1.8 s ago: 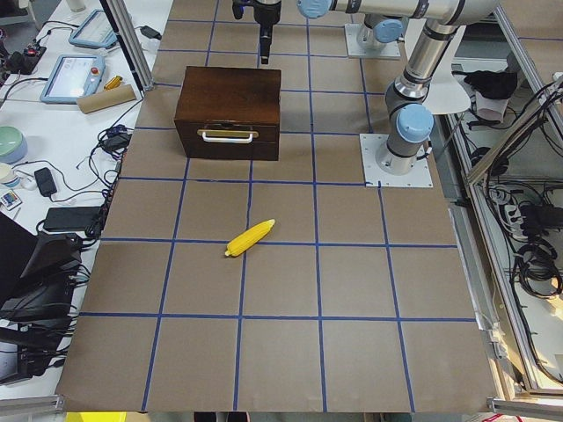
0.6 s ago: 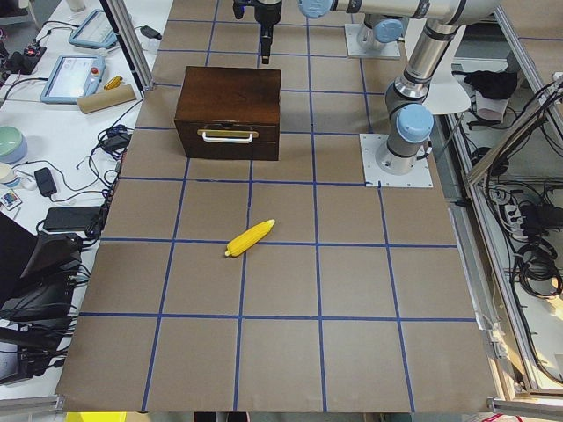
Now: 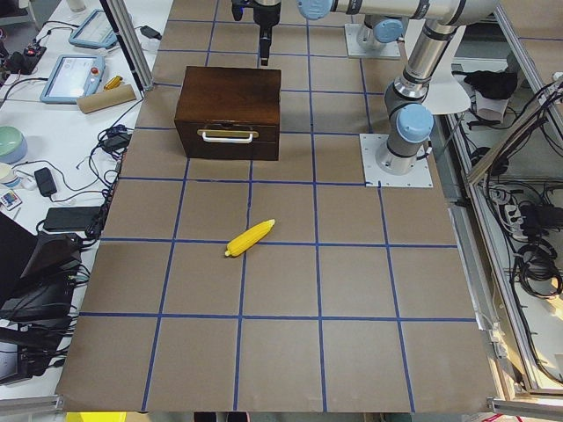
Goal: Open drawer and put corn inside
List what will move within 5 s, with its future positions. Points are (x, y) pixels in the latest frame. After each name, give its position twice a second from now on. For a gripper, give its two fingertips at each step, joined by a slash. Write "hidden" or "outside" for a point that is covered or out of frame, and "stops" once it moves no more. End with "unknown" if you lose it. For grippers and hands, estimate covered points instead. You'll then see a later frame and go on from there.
robot's left gripper: (264, 66)/(266, 48) (261, 78)/(262, 59) (258, 115)/(257, 93) (254, 148)/(254, 125) (243, 175)/(244, 151) (237, 185)/(239, 161) (227, 166)/(230, 142) (224, 157)/(227, 133) (224, 160)/(227, 136) (225, 164)/(228, 140) (225, 166)/(228, 142)

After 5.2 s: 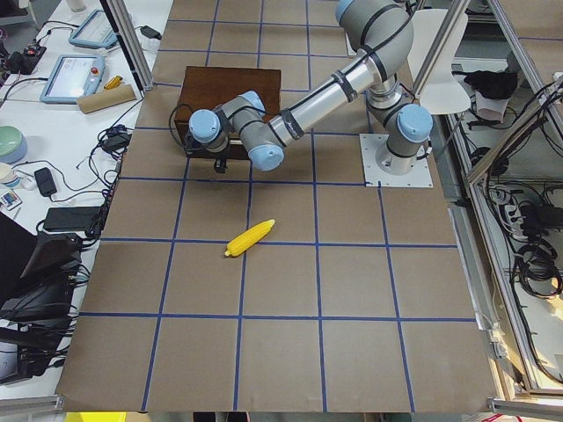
wooden drawer with white handle: (228, 121) (227, 128) (227, 134) (227, 139) (226, 145) (226, 148) stops
robot's left gripper: (225, 166)/(228, 143) (226, 173)/(228, 149) (227, 181)/(228, 156) (228, 187)/(229, 162) (230, 193)/(230, 168) (230, 196)/(230, 171) (231, 200)/(231, 174) (231, 201)/(231, 175) (229, 197)/(229, 171) (236, 210)/(236, 184) (244, 236)/(243, 211)

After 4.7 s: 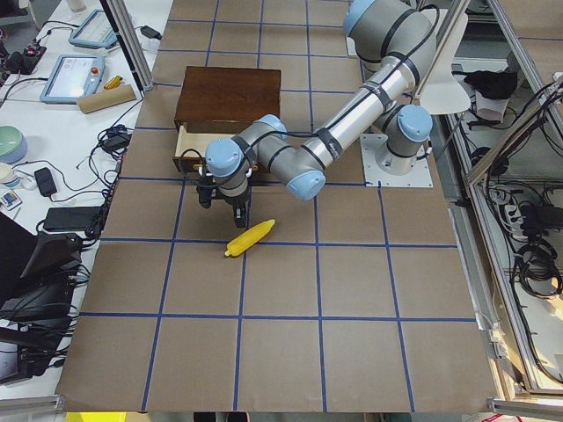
yellow corn cob: (250, 237) (250, 237) (250, 237) (250, 238) (250, 238) (249, 238) (248, 234) (243, 208) (237, 183) (232, 158) (228, 134)
robot's left gripper: (244, 225)/(242, 199) (243, 243)/(242, 219) (244, 250)/(244, 227) (246, 253)/(246, 229) (245, 251)/(245, 231) (244, 246)/(244, 237) (244, 246)/(244, 236) (242, 241)/(242, 239) (236, 217)/(236, 215) (228, 164)/(228, 163) (225, 138)/(225, 136)

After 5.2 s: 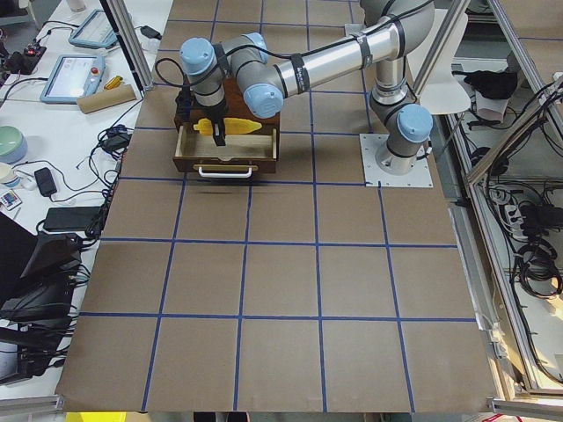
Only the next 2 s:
yellow corn cob: (227, 127) (223, 142) (224, 146) (226, 149) (227, 150)
robot's left gripper: (225, 138)/(225, 136) (224, 145)/(225, 127) (227, 139)/(228, 116) (247, 98)/(246, 77) (260, 68)/(262, 49)

